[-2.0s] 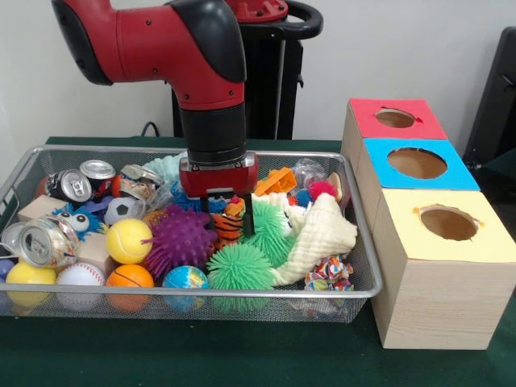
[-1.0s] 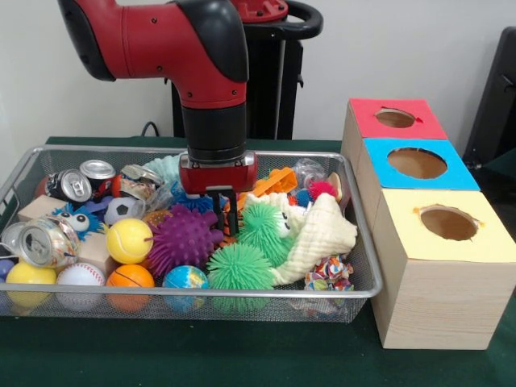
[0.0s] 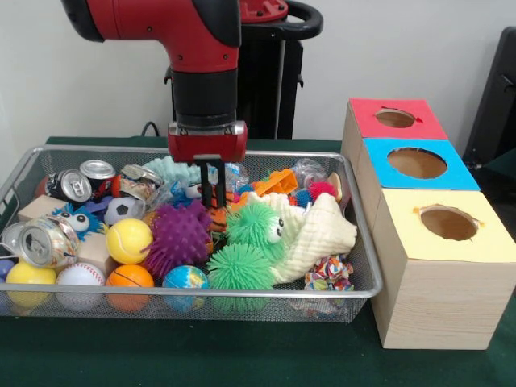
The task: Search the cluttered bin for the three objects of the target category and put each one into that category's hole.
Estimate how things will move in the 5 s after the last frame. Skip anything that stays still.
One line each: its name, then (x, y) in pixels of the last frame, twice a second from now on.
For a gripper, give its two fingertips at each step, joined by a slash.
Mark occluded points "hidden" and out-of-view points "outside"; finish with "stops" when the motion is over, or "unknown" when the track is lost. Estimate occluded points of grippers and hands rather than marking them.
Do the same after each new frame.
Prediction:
orange striped plush toy: (218, 206) (202, 171) (205, 141) (226, 110) (233, 90) (222, 77) (199, 70) (174, 71) (149, 79) (130, 84) (119, 89)
green puffer ball with eyes: (256, 231) (245, 227) (243, 207) (240, 162) (252, 156) (231, 130) (204, 125) (182, 127) (162, 139) (146, 147) (136, 155)
purple spiky toy: (178, 237) (176, 228) (193, 240) (199, 240) stops
gripper: (210, 202)/(210, 202) (196, 163)/(196, 163) (203, 131)/(203, 131) (226, 103)/(226, 103) (231, 84)/(231, 84) (217, 70)/(217, 70) (193, 64)/(193, 64) (165, 65)/(165, 65) (140, 73)/(140, 73) (119, 79)/(119, 79) (108, 85)/(108, 85)

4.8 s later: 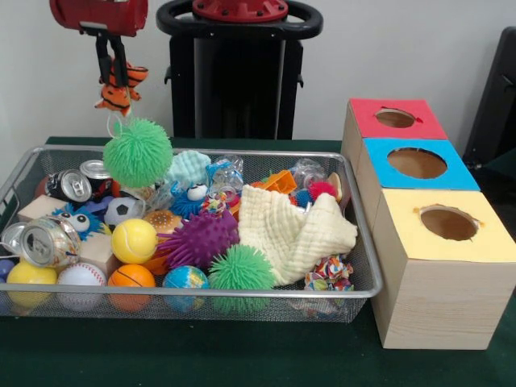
orange striped plush toy: (120, 87) (115, 93) (70, 194) stops
green puffer ball with eyes: (138, 152) (131, 162) (112, 214) stops
gripper: (111, 82)/(111, 82) (107, 90)/(102, 89) (118, 91)/(86, 87) (116, 91)/(85, 87) (109, 105)/(79, 101) (113, 123)/(84, 119) (121, 136)/(92, 133) (130, 146)/(101, 144) (126, 152)/(97, 152) (127, 153)/(97, 155) (141, 144)/(110, 150)

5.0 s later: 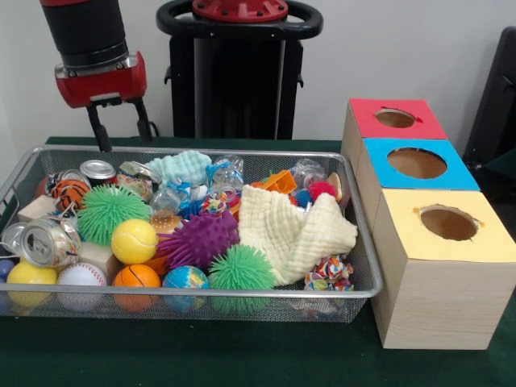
crushed beige can: (137, 181) (137, 182) (137, 182) (152, 177) (143, 183) stops
gripper: (141, 144)/(110, 150) (153, 152)/(125, 161) (162, 163)/(136, 174) (181, 148)/(158, 160) (193, 123)/(172, 135) (185, 92)/(162, 104) (199, 82)/(173, 92) (187, 100)/(161, 110) (160, 113)/(134, 122) (162, 115)/(136, 124) (154, 125)/(128, 134)

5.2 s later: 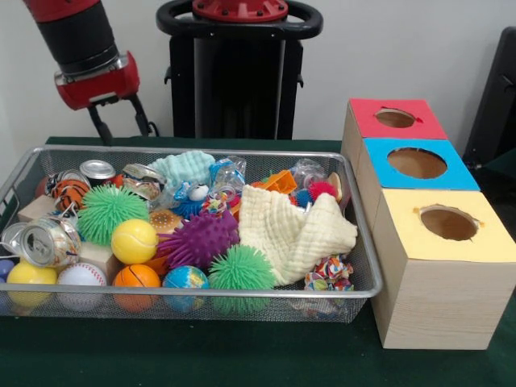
gripper: (140, 136)/(113, 145) (85, 165)/(55, 170) (45, 177)/(12, 179) (52, 191)/(19, 190) (98, 193)/(65, 191) (124, 186)/(94, 186) (115, 189)/(88, 189) (122, 191)/(94, 191) (125, 167)/(97, 166) (122, 156)/(93, 155) (124, 161)/(96, 161)

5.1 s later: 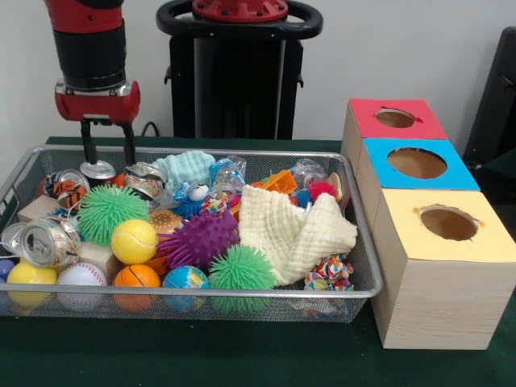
orange striped plush toy: (69, 195) (69, 195) (69, 195) (69, 195) (77, 197) (85, 202) (85, 201) (96, 200) (102, 198) (103, 198) (99, 196)
green puffer ball with eyes: (112, 214) (112, 215) (113, 215) (113, 215) (117, 221) (115, 226) (115, 226) (119, 223) stops
gripper: (124, 162)/(95, 162) (111, 179)/(83, 178) (97, 186)/(68, 186) (95, 192)/(66, 192) (114, 220)/(85, 221) (113, 236)/(84, 236) (112, 232)/(84, 233) (121, 227)/(92, 227) (124, 225)/(95, 224) (126, 227)/(97, 227) (119, 224)/(90, 223)

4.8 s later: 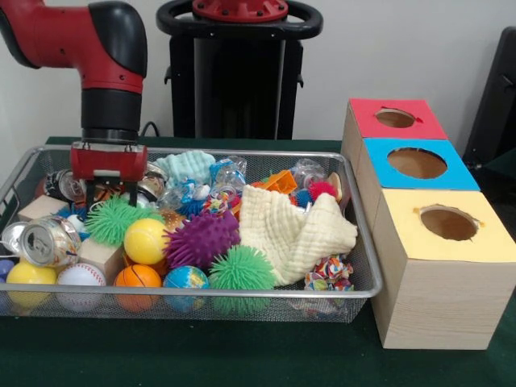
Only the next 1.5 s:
orange striped plush toy: (103, 198) (92, 193) (85, 189) (81, 188)
green puffer ball with eyes: (121, 222) (115, 219) (108, 211) (103, 207)
gripper: (124, 226)/(95, 226) (109, 220)/(81, 219) (98, 212)/(71, 211) (90, 211)/(90, 211)

